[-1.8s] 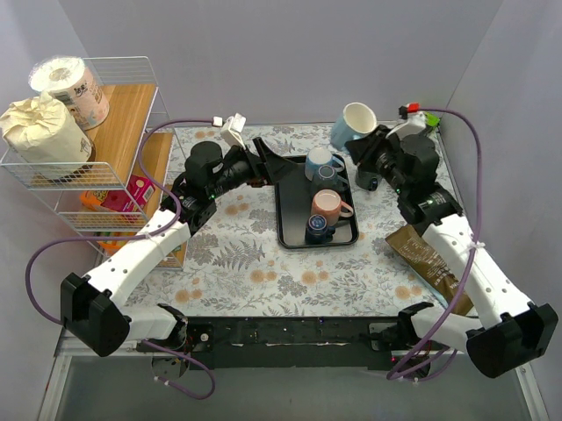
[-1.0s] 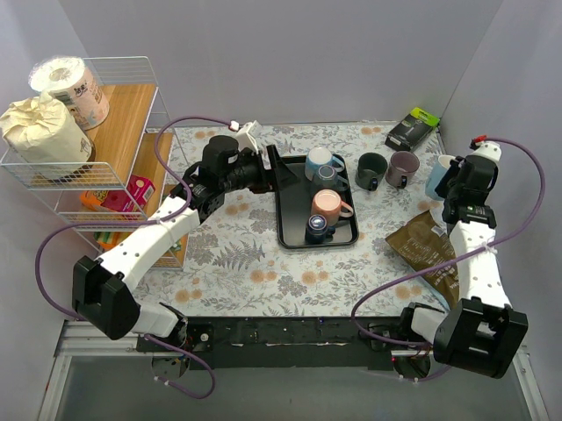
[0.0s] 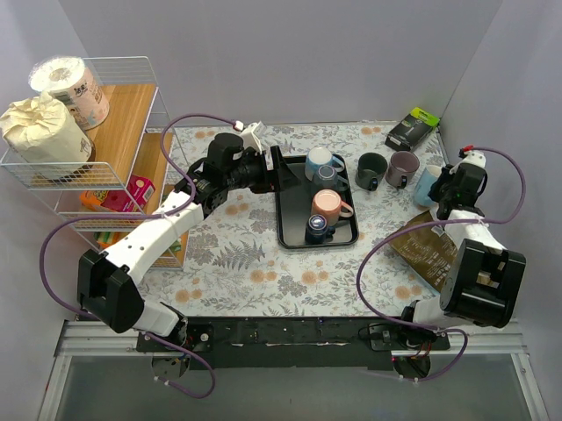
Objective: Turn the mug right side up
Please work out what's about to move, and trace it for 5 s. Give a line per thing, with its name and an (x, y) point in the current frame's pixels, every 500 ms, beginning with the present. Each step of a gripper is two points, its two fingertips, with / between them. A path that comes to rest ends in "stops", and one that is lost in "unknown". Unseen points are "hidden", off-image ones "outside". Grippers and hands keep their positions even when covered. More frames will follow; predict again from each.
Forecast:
small dark blue mug: (318, 229) (318, 229) (318, 229) (318, 229) (318, 229) (318, 229) (318, 229) (318, 229) (318, 227) (325, 193) (321, 177)
robot's left gripper: (283, 184)/(301, 182) (283, 185)/(301, 183) (282, 186)/(301, 184) (280, 189)/(302, 187) (285, 201)/(308, 201) (296, 230)/(323, 237) (302, 225)/(328, 234) (306, 226)/(326, 232) (307, 226)/(326, 233) (316, 201)/(334, 211) (316, 179)/(334, 192)
robot's right gripper: (436, 185)/(439, 186) (439, 184)/(443, 186) (434, 191)/(441, 193) (431, 186)/(452, 194) (418, 158)/(444, 168) (376, 183)/(399, 191) (373, 188)/(395, 196) (371, 189)/(393, 197) (367, 193)/(388, 201) (357, 190)/(374, 201) (341, 171)/(344, 185)

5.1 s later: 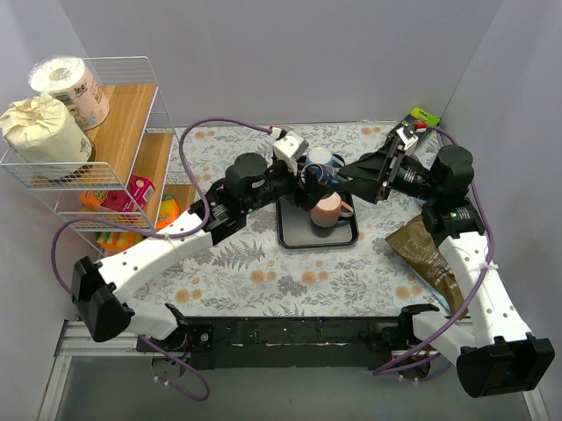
small dark blue mug: (319, 175) (309, 172) (303, 171) (300, 173) (299, 175) (299, 174) (300, 173) (301, 172) (300, 168) (320, 167) (355, 169)
robot's left gripper: (312, 172)/(330, 187) (300, 157)/(319, 176) (298, 158)/(317, 177) (294, 163)/(313, 183) (293, 163)/(312, 184) (294, 163)/(312, 184) (293, 162)/(311, 184) (292, 162)/(310, 183) (290, 160)/(311, 181) (283, 167)/(311, 193) (260, 177)/(291, 196)
robot's right gripper: (340, 169)/(341, 183) (339, 164)/(335, 181) (326, 173)/(321, 194) (324, 172)/(320, 186) (322, 175)/(318, 188) (319, 174)/(315, 186) (315, 178)/(315, 178) (314, 176)/(314, 178) (314, 173)/(314, 174) (317, 168)/(316, 170) (337, 177)/(337, 178)

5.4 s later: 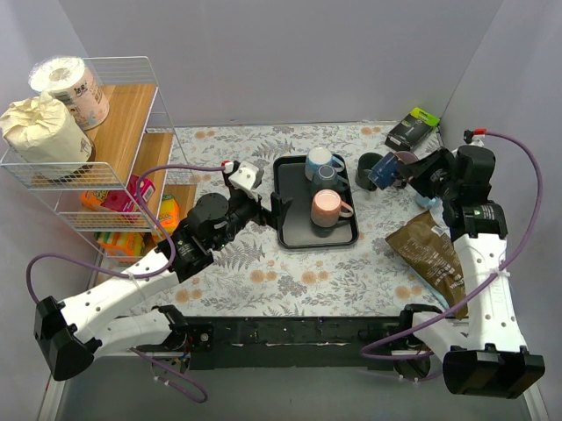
small dark blue mug: (385, 170) (398, 190) (395, 192) (390, 195) (382, 200) (379, 204) hidden hidden hidden (378, 206) (378, 206)
robot's left gripper: (261, 181)/(293, 198) (268, 184)/(299, 202) (273, 186)/(303, 204) (275, 186)/(304, 204) (274, 186)/(304, 203) (273, 186)/(302, 204) (272, 186)/(302, 203) (271, 185)/(302, 201) (272, 185)/(303, 199) (271, 181)/(303, 195) (270, 181)/(302, 196)
robot's right gripper: (400, 169)/(401, 170) (408, 195)/(410, 196) (410, 194)/(412, 194) (397, 192)/(399, 193) (386, 199)/(387, 199) (381, 202)/(382, 202) (373, 209)/(382, 211) (361, 210)/(387, 219) (330, 206)/(356, 198) (326, 219)/(342, 201) (335, 221)/(347, 201)

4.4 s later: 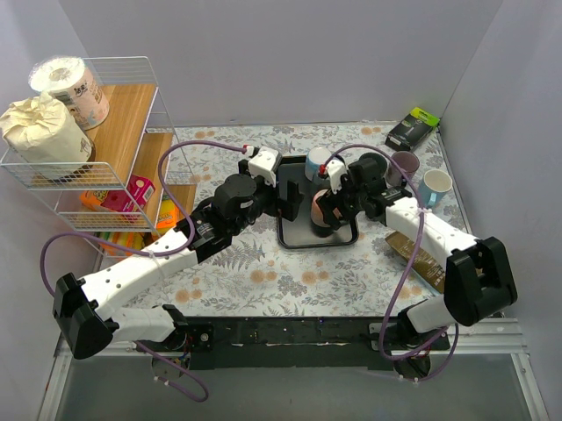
pink mug: (328, 208) (328, 208) (326, 208) (325, 208) (323, 208) (323, 214) (317, 216) (310, 203) (310, 171) (305, 164) (306, 162)
robot's left gripper: (272, 181)/(304, 194) (270, 181)/(302, 196) (266, 177)/(299, 192) (265, 176)/(298, 191) (264, 176)/(297, 190) (265, 176)/(298, 190) (265, 180)/(297, 194) (266, 186)/(298, 199) (277, 193)/(307, 202) (292, 189)/(317, 193) (304, 186)/(307, 186)
robot's right gripper: (324, 220)/(341, 202) (334, 220)/(347, 201) (336, 220)/(344, 206) (340, 213)/(344, 205) (341, 206)/(342, 206) (341, 207)/(341, 207) (333, 216)/(334, 216) (323, 213)/(323, 213) (315, 187)/(315, 188) (306, 183)/(306, 183) (306, 183)/(306, 183)

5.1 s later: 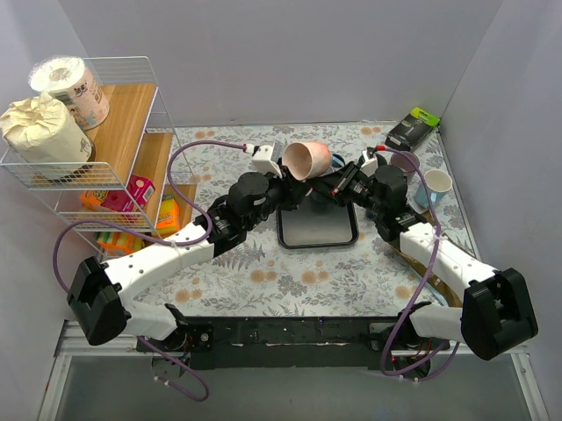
pink mug: (306, 161) (300, 162) (257, 174) hidden hidden hidden hidden hidden (213, 184) stops
robot's left gripper: (305, 185)/(309, 185) (298, 185)/(302, 185) (256, 196)/(260, 195) (227, 207)/(231, 207) (220, 207)/(224, 207) (216, 204)/(226, 201) (210, 203)/(239, 196) (227, 192)/(257, 188) (245, 193)/(276, 193) stops
robot's right gripper: (307, 182)/(307, 182) (304, 180)/(308, 187) (303, 189)/(312, 198) (309, 193)/(320, 201) (310, 196)/(321, 203) (311, 198)/(323, 205) (311, 196)/(325, 201) (320, 183)/(338, 174) (347, 176)/(360, 165) (342, 185)/(350, 173) (338, 184)/(343, 174)

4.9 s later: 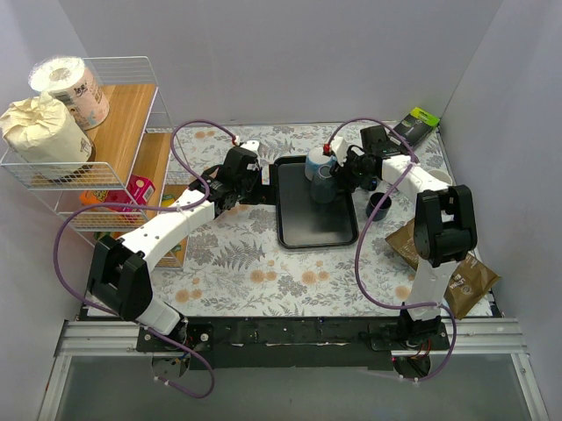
grey-blue mug: (327, 183) (327, 185) (327, 186) (322, 184) (317, 182) (320, 160) (305, 158) (306, 154) (299, 156) (282, 160) (268, 171)
robot's left gripper: (247, 195)/(278, 196) (247, 196)/(277, 197) (248, 196)/(278, 198) (249, 194)/(279, 196) (248, 194)/(278, 196) (250, 184)/(278, 187) (281, 183)/(302, 189) (294, 182)/(308, 187) (296, 179)/(300, 180) (291, 180)/(294, 180) (265, 193)/(269, 192)
robot's right gripper: (338, 186)/(343, 175) (338, 185)/(342, 178) (339, 184)/(339, 184) (338, 190)/(338, 190) (332, 186)/(332, 186) (329, 172)/(329, 172) (307, 175)/(307, 175) (305, 174)/(305, 174) (297, 178)/(297, 178) (294, 179)/(296, 183) (298, 182)/(305, 191)

